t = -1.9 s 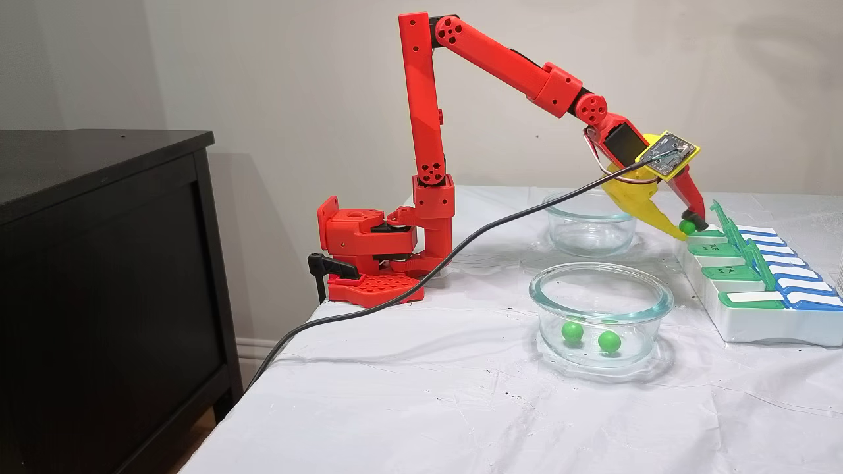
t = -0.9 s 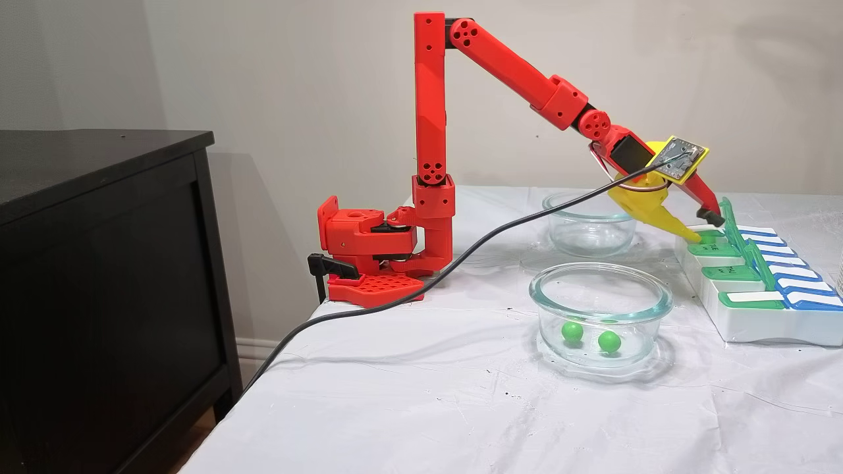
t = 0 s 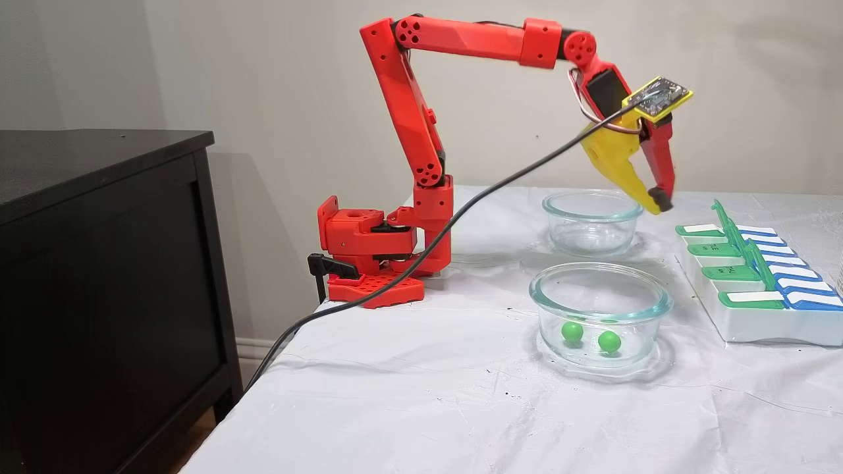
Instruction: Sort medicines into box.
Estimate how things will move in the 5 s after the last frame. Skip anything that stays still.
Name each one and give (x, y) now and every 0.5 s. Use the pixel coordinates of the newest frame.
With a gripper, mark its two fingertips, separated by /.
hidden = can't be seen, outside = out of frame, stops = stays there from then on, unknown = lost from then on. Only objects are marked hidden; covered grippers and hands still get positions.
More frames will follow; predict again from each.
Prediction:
red and yellow gripper: (657, 213)/(666, 208) (618, 235)/(629, 232) (599, 259)/(622, 257) (590, 281)/(628, 280) (565, 291)/(598, 294) (566, 303)/(596, 305) (560, 310)/(587, 310) (556, 321)/(587, 316) (558, 324)/(594, 318) (563, 329)/(597, 319) (565, 337)/(598, 323)

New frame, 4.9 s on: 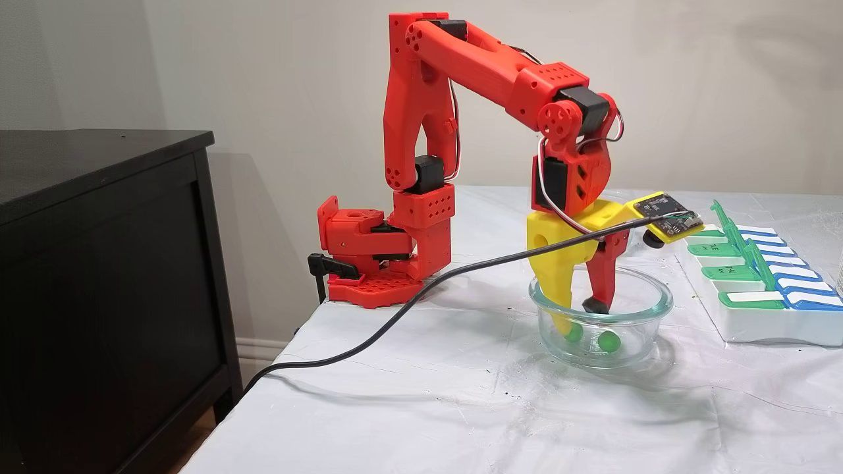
green ball: (573, 332) (580, 330) (580, 330) (580, 330) (576, 321) (617, 265) (695, 210) (708, 221) (709, 236) (709, 245) hidden
red and yellow gripper: (565, 336)/(598, 323) (566, 340)/(598, 325) (568, 341)/(599, 325) (568, 342)/(602, 327) (565, 331)/(588, 327) (607, 277)/(630, 270) (689, 224)/(710, 209) (704, 234)/(724, 219) (706, 250)/(726, 234) (706, 262)/(727, 241) (693, 267)/(718, 244)

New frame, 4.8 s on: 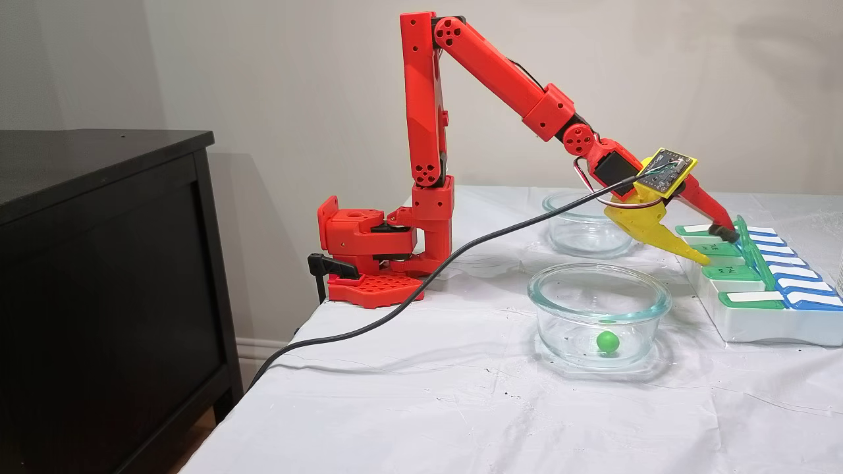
green ball: (609, 341) (609, 341) (609, 341) (609, 341) (609, 341) (609, 341) (609, 341) (626, 341) stops
red and yellow gripper: (709, 263)/(734, 237) (670, 273)/(693, 255) (632, 284)/(653, 272) (594, 294)/(613, 290) (580, 311)/(613, 304) (589, 327)/(623, 314) (592, 342)/(634, 326) (601, 350)/(637, 333) (602, 352)/(639, 334) (613, 355)/(639, 337) (616, 357)/(635, 345)

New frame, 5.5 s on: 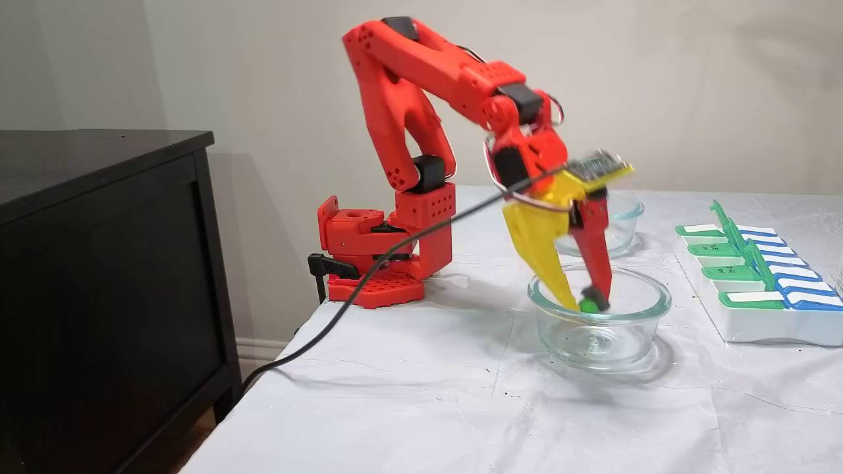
green ball: (589, 307) (647, 284) (706, 261) hidden hidden hidden hidden hidden hidden hidden hidden
red and yellow gripper: (577, 312)/(603, 308) (637, 292)/(662, 283) (697, 273)/(721, 258) (712, 273)/(740, 257) (717, 279)/(751, 262) (721, 284)/(754, 269) (735, 202)/(742, 194) (738, 143)/(743, 137) (729, 177)/(735, 170) (736, 193)/(743, 187) (744, 209)/(751, 203)

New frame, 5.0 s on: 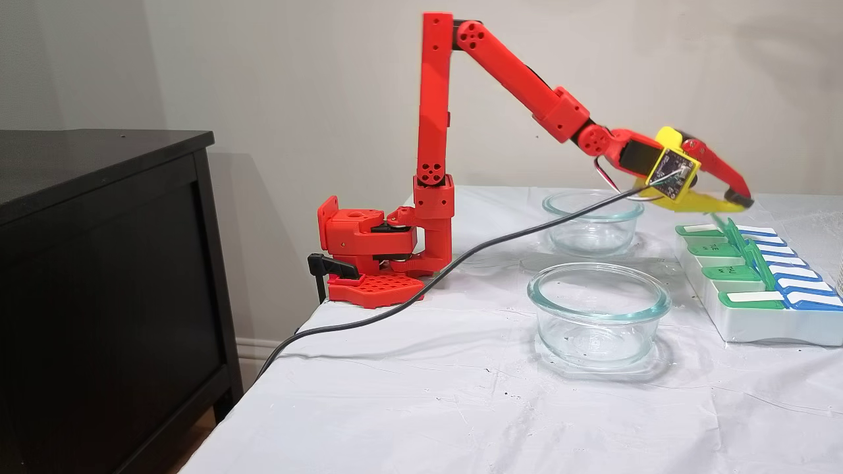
green pillbox lid: (721, 221) (709, 226) (706, 233) stops
green pillbox lid: (736, 238) (736, 238) (736, 238) (736, 238) (736, 238) (736, 239) (733, 244) (727, 252) (722, 258) stops
red and yellow gripper: (744, 209)/(751, 203) (707, 228)/(718, 224) (696, 234)/(706, 230) (700, 224)/(710, 219) (730, 207)/(738, 201) (753, 220)/(761, 215) (742, 240)/(750, 234) (732, 253)/(741, 247) (724, 263)/(734, 257) (716, 263)/(723, 255) (723, 255)/(731, 246)

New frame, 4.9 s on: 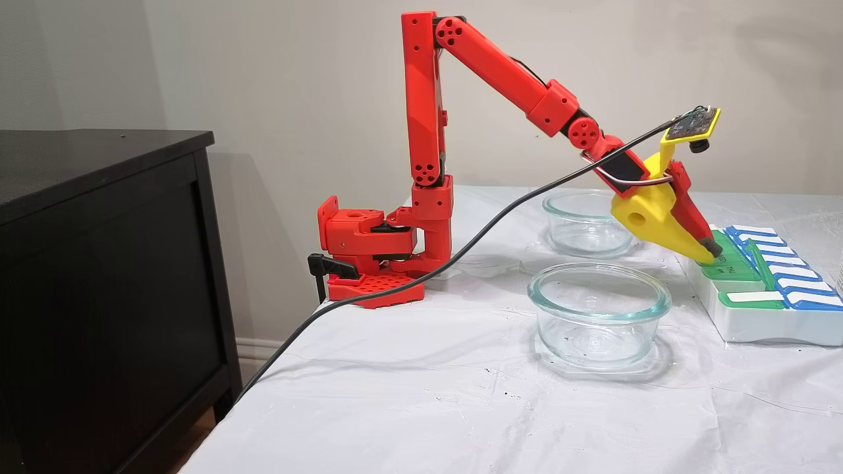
green pillbox lid: (760, 265) (760, 265) (759, 265) (756, 266) (746, 276) (740, 282) (747, 277) (756, 267) (756, 267) (754, 269) (745, 279)
red and yellow gripper: (713, 262)/(721, 253) (765, 225)/(773, 217) (765, 237)/(773, 230) (761, 248)/(769, 241) (742, 263)/(752, 257) (728, 269)/(742, 265) (729, 245)/(742, 240) (740, 204)/(747, 196) (752, 224)/(760, 216) (753, 246)/(761, 239) (733, 270)/(742, 263)

